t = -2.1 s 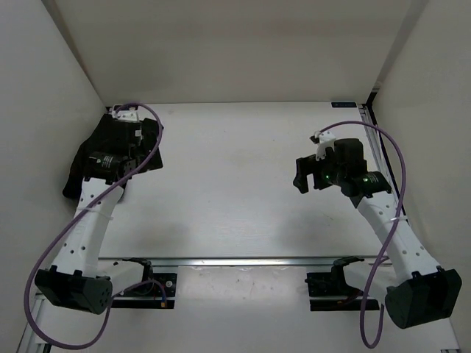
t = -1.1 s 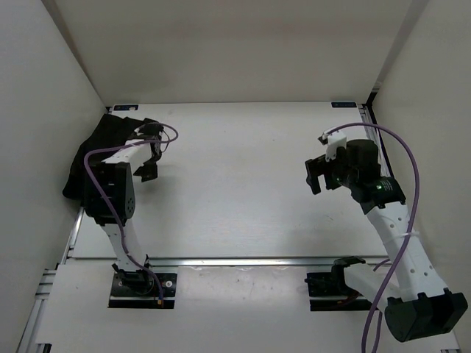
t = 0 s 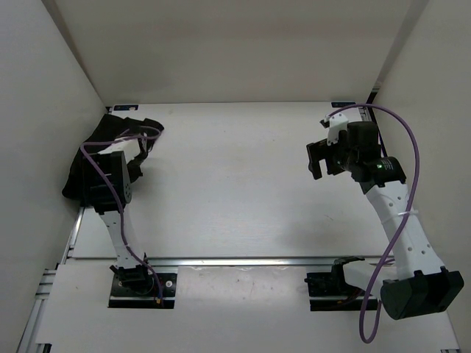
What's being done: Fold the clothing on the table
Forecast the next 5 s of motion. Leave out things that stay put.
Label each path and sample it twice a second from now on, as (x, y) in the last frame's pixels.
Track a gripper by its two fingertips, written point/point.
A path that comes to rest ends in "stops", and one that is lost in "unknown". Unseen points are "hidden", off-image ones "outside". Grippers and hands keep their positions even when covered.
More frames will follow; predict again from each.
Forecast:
black pleated skirt: (105, 157) (170, 166) (224, 176) (235, 179) (235, 179) (238, 180) (242, 181) (247, 183) (249, 184) (247, 186) (241, 191)
robot's left gripper: (123, 186)/(123, 186) (206, 174)/(218, 179) (213, 156)/(237, 163) (198, 212)/(221, 212) (205, 206)/(225, 199) (207, 215)/(227, 208) (209, 220)/(209, 220) (187, 225)/(202, 217) (197, 212)/(217, 204) (213, 225)/(233, 221) (210, 237)/(210, 237)
robot's right gripper: (310, 166)/(335, 157) (309, 173)/(334, 164) (299, 183)/(322, 175) (295, 191)/(312, 190) (285, 200)/(299, 198) (286, 195)/(300, 194) (286, 190)/(286, 190) (303, 200)/(310, 202) (306, 191)/(325, 192) (301, 195)/(312, 196) (304, 193)/(304, 193)

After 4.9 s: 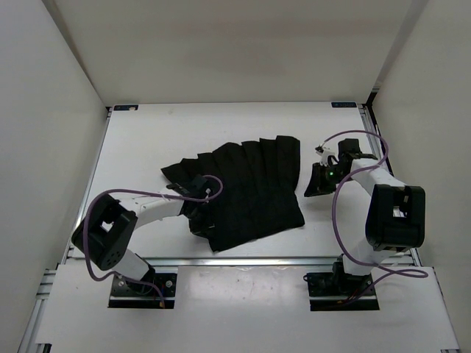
black pleated skirt: (241, 191) (239, 188) (238, 186) (238, 186) (238, 186) (238, 186) (243, 158) (250, 128) (249, 176) (252, 148) (250, 166)
robot's left gripper: (212, 238)/(212, 237) (195, 223)/(205, 221) (185, 201)/(208, 200) (177, 235)/(198, 226) (189, 231)/(208, 223) (196, 230)/(202, 228) (200, 214)/(200, 214) (218, 112)/(218, 112) (201, 186)/(201, 186) (207, 128)/(207, 128) (205, 154)/(205, 154)
robot's right gripper: (305, 194)/(306, 195) (277, 198)/(277, 198) (289, 195)/(302, 196) (291, 210)/(305, 212) (283, 221)/(296, 220) (286, 222)/(290, 222) (290, 199)/(290, 199) (292, 131)/(292, 131) (300, 178)/(300, 178) (296, 120)/(296, 120) (301, 152)/(301, 152)

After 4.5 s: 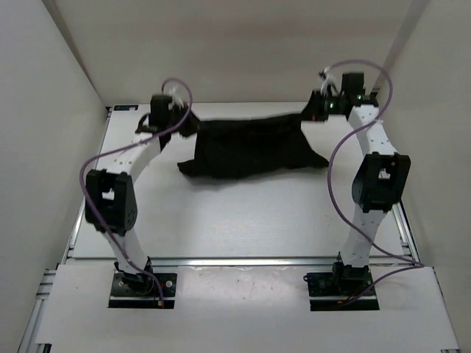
black pleated skirt: (252, 147) (250, 165) (249, 182) (249, 190) (249, 190) (249, 190) (248, 189) (247, 189) (248, 194) (249, 187) (247, 172)
robot's left gripper: (207, 127)/(207, 127) (205, 154)/(205, 154) (185, 216)/(191, 213) (192, 226)/(209, 221) (201, 236)/(218, 232) (212, 236)/(225, 232) (218, 238)/(223, 236) (211, 223)/(212, 223) (207, 219)/(207, 219) (204, 203)/(205, 203) (202, 150)/(204, 138)
robot's right gripper: (296, 120)/(296, 120) (301, 152)/(301, 152) (302, 213)/(302, 213) (303, 212)/(321, 211) (298, 218)/(316, 218) (293, 224)/(308, 223) (301, 225)/(302, 225) (302, 215)/(302, 215) (303, 210)/(303, 210) (301, 199)/(301, 199) (295, 141)/(301, 150)

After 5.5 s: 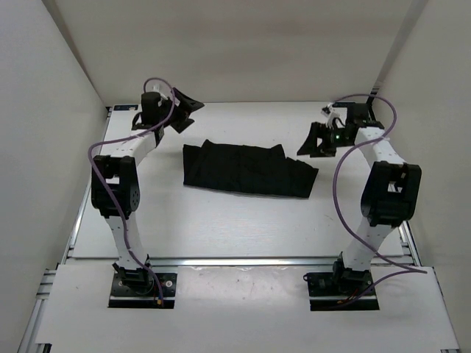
black pleated skirt: (247, 171) (247, 171) (247, 171) (247, 171) (247, 171) (247, 171) (252, 174) (259, 179) (264, 183) (263, 191) (263, 193)
robot's left gripper: (194, 121)/(203, 106) (192, 155)/(212, 154) (189, 153)/(210, 154) (188, 149)/(209, 150) (193, 151)/(209, 152) (206, 150)/(206, 150) (209, 154)/(209, 154) (222, 148)/(222, 148) (218, 153)/(218, 153) (207, 177)/(207, 177) (214, 168)/(214, 168)
robot's right gripper: (298, 153)/(310, 155) (287, 150)/(301, 149) (272, 152)/(288, 147) (275, 152)/(284, 148) (279, 150)/(279, 150) (279, 150)/(279, 150) (286, 148)/(286, 148) (298, 161)/(298, 161) (295, 170)/(295, 170) (308, 195)/(308, 195) (311, 191)/(311, 191)

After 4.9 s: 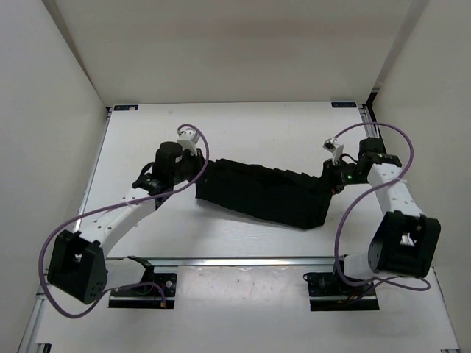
black pleated skirt: (263, 193) (263, 192) (263, 190) (263, 189) (263, 188) (264, 189) (265, 189) (264, 184) (263, 183) (266, 180) (270, 177)
robot's left gripper: (214, 169)/(214, 169) (218, 164)/(218, 164) (221, 159)/(221, 159) (209, 134)/(229, 135) (220, 186)/(220, 186) (218, 176)/(218, 176) (270, 175)/(270, 175) (264, 178)/(264, 178) (267, 166)/(267, 166) (255, 185)/(256, 186) (269, 181)/(269, 181)
robot's right gripper: (312, 190)/(312, 190) (308, 186)/(308, 186) (311, 174)/(316, 174) (310, 161)/(310, 161) (289, 198)/(289, 198) (305, 191)/(305, 191) (298, 191)/(298, 191) (302, 185)/(302, 185) (314, 179)/(325, 191) (307, 202)/(307, 202) (294, 204)/(294, 204)

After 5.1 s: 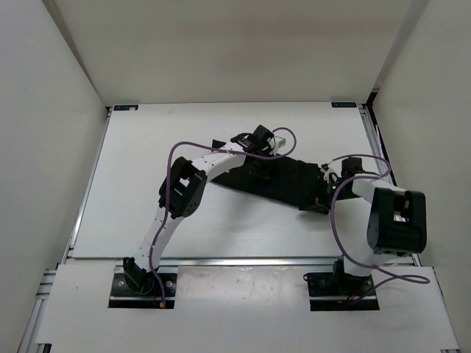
black pleated skirt: (271, 176) (265, 184) (260, 190) (260, 190) (259, 191) (257, 191) (255, 192) (254, 193) (253, 193) (251, 192) (259, 191)
robot's left gripper: (269, 182)/(269, 182) (259, 194)/(259, 194) (259, 195)/(259, 195) (244, 154)/(244, 154) (219, 203)/(219, 203) (225, 214)/(225, 214) (225, 210)/(225, 210) (232, 197)/(232, 197) (229, 201)/(229, 201) (223, 203)/(223, 203) (212, 200)/(212, 200)
robot's right gripper: (300, 208)/(300, 208) (308, 196)/(308, 196) (292, 185)/(292, 185) (293, 201)/(293, 201) (297, 203)/(297, 203) (296, 198)/(296, 198) (299, 182)/(316, 187) (312, 190)/(326, 204) (310, 181)/(321, 194) (309, 185)/(309, 185) (318, 169)/(318, 169)

